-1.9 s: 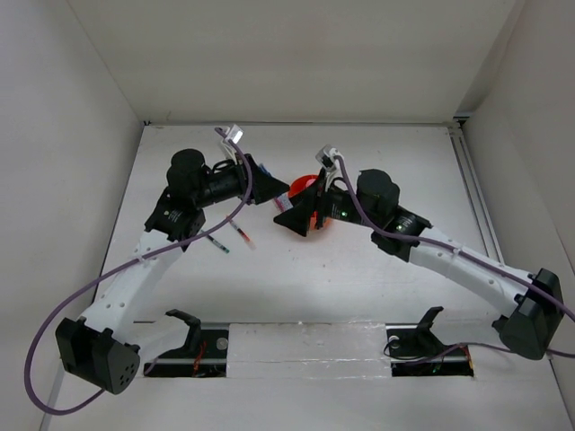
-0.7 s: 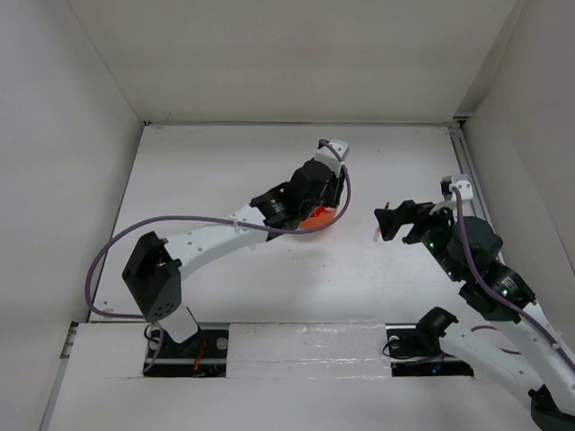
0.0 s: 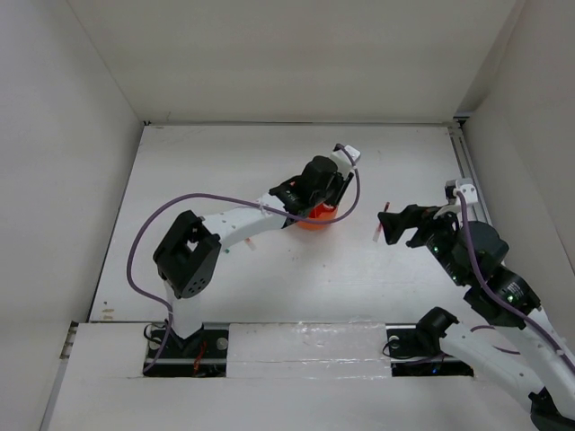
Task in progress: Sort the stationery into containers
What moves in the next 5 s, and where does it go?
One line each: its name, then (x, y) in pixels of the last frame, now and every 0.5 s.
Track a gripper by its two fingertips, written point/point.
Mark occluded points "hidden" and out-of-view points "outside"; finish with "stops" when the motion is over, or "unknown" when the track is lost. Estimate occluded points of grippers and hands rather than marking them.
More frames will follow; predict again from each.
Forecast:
red pen: (381, 222) (381, 222) (381, 222) (381, 222) (381, 222) (381, 222) (381, 220) (375, 213) (352, 200) (324, 195) (317, 195)
robot's left gripper: (336, 184)/(343, 189) (336, 186)/(345, 193) (328, 168)/(356, 185) (292, 133)/(328, 129) (264, 169)/(298, 161) (265, 170)/(298, 163) (267, 170)/(300, 164) (262, 170)/(296, 163) (302, 178)/(330, 179) (313, 184)/(332, 185) (322, 178)/(323, 178)
robot's right gripper: (380, 211)/(412, 206) (378, 213)/(410, 207) (379, 209)/(412, 208) (371, 212)/(403, 216) (376, 215)/(401, 220) (371, 216)/(392, 221) (371, 225)/(385, 228) (377, 223)/(378, 223) (347, 207)/(347, 206) (325, 201)/(326, 200) (320, 205)/(320, 205)

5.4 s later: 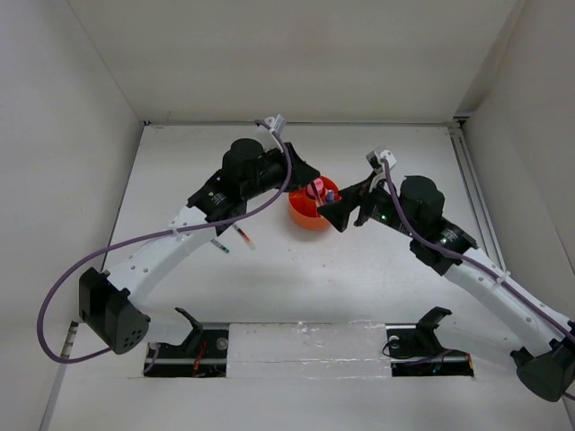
red pen: (314, 188) (306, 190) (300, 192) (301, 196) (300, 199) (295, 201) stops
orange pen: (240, 232) (240, 232) (240, 232) (240, 232) (240, 232) (240, 232) (240, 232) (240, 232) (240, 232) (243, 232) (256, 227)
robot's left gripper: (317, 172)/(319, 172) (306, 177)/(308, 176) (298, 173)/(300, 173) (297, 176)/(298, 176) (292, 181)/(305, 178) (264, 169)/(293, 157) (200, 206)/(221, 180) (179, 220)/(199, 191) (185, 218)/(208, 192) (186, 217)/(209, 191) (212, 217)/(235, 197)
robot's right gripper: (317, 208)/(337, 193) (345, 208)/(372, 195) (352, 217)/(378, 204) (354, 219)/(381, 206) (354, 219)/(381, 206) (342, 226)/(367, 209) (276, 249)/(294, 228) (236, 238)/(251, 223) (246, 246)/(257, 235) (252, 241)/(254, 239) (268, 235)/(270, 234)

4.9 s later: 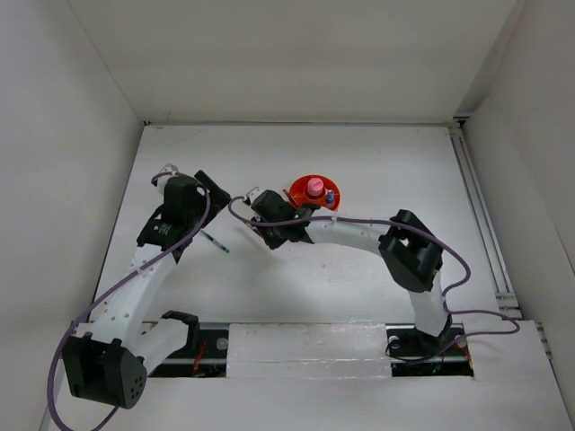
orange pen: (256, 231) (256, 213) (254, 210) (263, 202) (294, 185) (295, 191) (297, 195) (296, 198) (296, 198) hidden (296, 198)
robot's left gripper: (204, 216)/(227, 194) (233, 210)/(250, 194) (248, 198)/(249, 197) (253, 188)/(254, 187) (290, 170)/(292, 169) (289, 176)/(291, 176) (290, 180)/(292, 179) (288, 182)/(302, 175) (251, 158)/(279, 139) (162, 198)/(179, 167) (151, 227)/(169, 194)
robot's right gripper: (268, 241)/(270, 240) (264, 225)/(266, 224) (260, 224)/(262, 223) (277, 222)/(303, 205) (336, 209)/(369, 196) (352, 218)/(385, 204) (353, 219)/(386, 206) (347, 223)/(379, 208) (333, 226)/(362, 207) (258, 241)/(279, 219) (211, 250)/(225, 232)

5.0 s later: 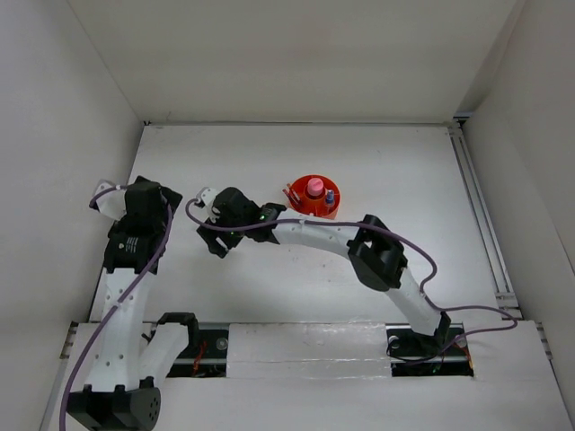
green pen: (212, 239) hidden hidden hidden hidden (252, 212) (252, 209) (255, 201) (291, 191) stops
robot's left gripper: (150, 228)/(169, 195) (151, 228)/(172, 197) (154, 229)/(176, 199) (175, 217)/(199, 193) (222, 195)/(240, 184) (239, 199)/(250, 191) (247, 192)/(248, 191) (256, 181)/(257, 180) (284, 173)/(286, 172) (290, 179)/(292, 178) (290, 178)/(292, 177)
robot's right gripper: (211, 251)/(225, 234) (214, 254)/(224, 242) (221, 246)/(222, 246) (257, 245)/(257, 245) (280, 213)/(280, 213) (266, 217)/(266, 217) (252, 230)/(265, 217) (288, 209)/(314, 191) (321, 217)/(349, 200) (329, 218)/(358, 202) (330, 221)/(358, 204)

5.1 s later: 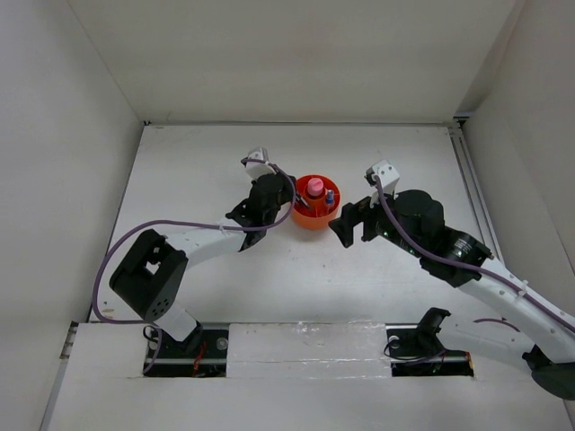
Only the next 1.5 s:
robot's left gripper: (290, 178)/(292, 177) (292, 184)/(304, 180) (270, 173)/(300, 162) (190, 172)/(223, 150)
robot's right gripper: (330, 221)/(358, 204) (329, 222)/(356, 205) (331, 221)/(359, 203) (383, 196)/(421, 185)

